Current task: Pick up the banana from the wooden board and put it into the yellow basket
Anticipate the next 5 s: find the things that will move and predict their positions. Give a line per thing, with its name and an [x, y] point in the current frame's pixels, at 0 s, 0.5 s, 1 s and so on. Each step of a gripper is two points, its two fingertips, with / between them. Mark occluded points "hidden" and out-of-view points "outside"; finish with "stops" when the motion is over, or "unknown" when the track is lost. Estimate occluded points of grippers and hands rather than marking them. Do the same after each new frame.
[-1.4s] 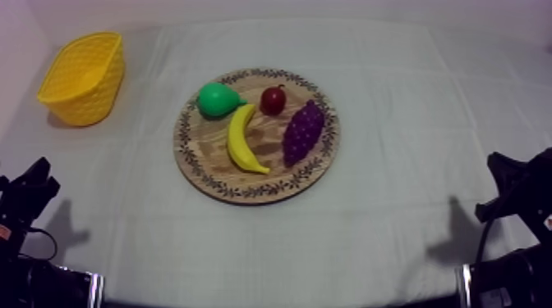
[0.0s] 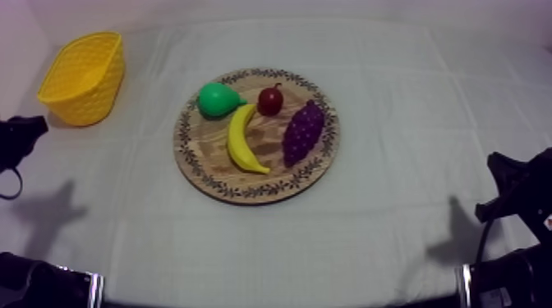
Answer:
yellow banana: [239, 142] [239, 142] [239, 142] [239, 142] [239, 142] [239, 142] [239, 142] [239, 142] [240, 134] [240, 125] [197, 74]
small red apple: [270, 102] [270, 102] [270, 102] [270, 102] [270, 102] [270, 102] [270, 102] [270, 102] [275, 101] stops
robot's left gripper: [43, 126]/[44, 126] [68, 85]/[68, 85] [123, 78]/[124, 78] [211, 90]/[211, 90] [225, 96]/[225, 96] [215, 99]/[244, 96] [213, 119]/[251, 116] [222, 136]/[259, 135] [229, 143]/[250, 143] [233, 129]/[253, 129] [194, 58]/[217, 53]

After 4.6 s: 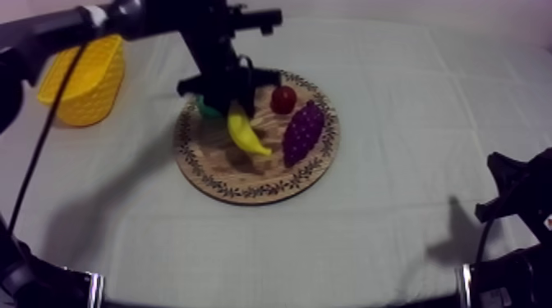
yellow banana: [241, 123] [187, 62] [116, 43] [71, 44] [72, 59] [83, 80] stops
small red apple: [283, 100] [279, 101] [271, 102] [274, 102] stops
robot's left gripper: [230, 116]/[251, 115] [181, 54]/[203, 49] [104, 49]/[124, 42] [57, 50]/[73, 42] [57, 56]/[77, 46] [57, 57]/[82, 44] [55, 51]/[67, 44] [52, 74]/[54, 73] [59, 126]/[59, 126] [65, 178]/[65, 178] [62, 183]/[62, 183]

